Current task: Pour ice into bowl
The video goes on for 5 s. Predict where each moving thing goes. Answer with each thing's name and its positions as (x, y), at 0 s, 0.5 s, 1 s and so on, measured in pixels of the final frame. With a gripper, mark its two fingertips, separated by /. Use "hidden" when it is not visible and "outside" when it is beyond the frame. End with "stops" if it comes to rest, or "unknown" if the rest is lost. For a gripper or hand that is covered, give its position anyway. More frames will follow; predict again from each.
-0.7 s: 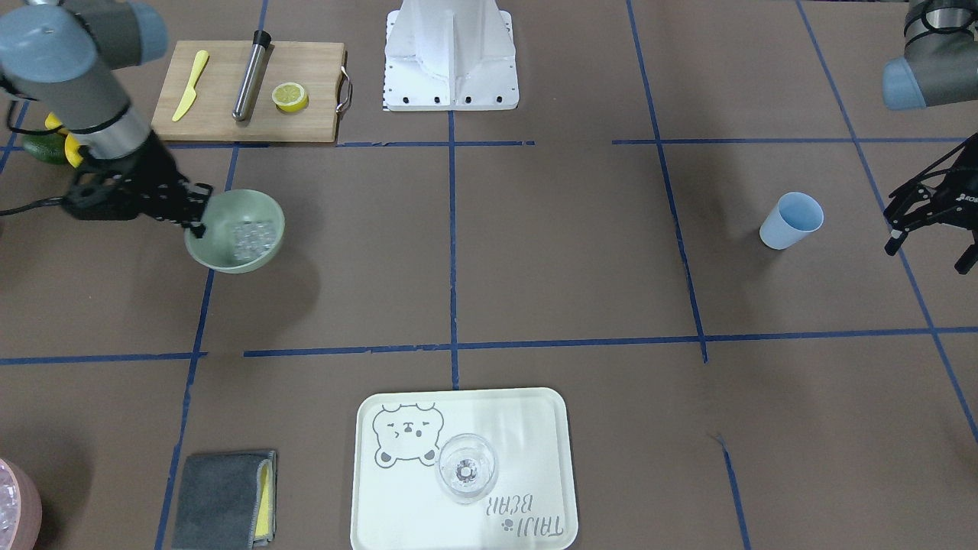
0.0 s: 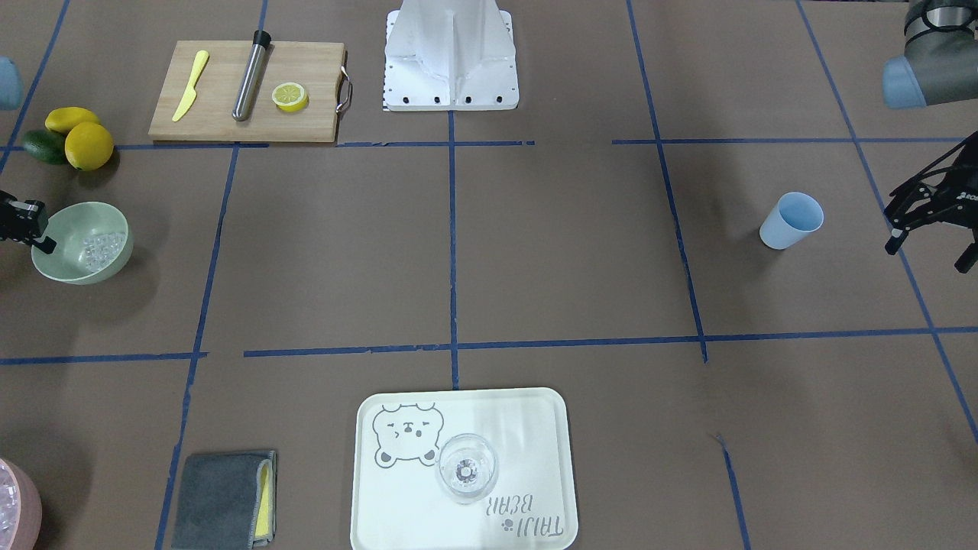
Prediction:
green bowl with ice: (83, 243) (99, 242) (115, 242) stops
robot's left gripper: (958, 270)/(891, 254) (958, 270)/(892, 254) (958, 270)/(892, 254) (958, 271)/(892, 254) outside/(919, 272) outside outside outside outside outside outside
robot's right gripper: (54, 249)/(52, 249) (69, 244)/(67, 245) (90, 247)/(86, 247) (82, 243)/(49, 246) outside outside outside outside outside outside outside

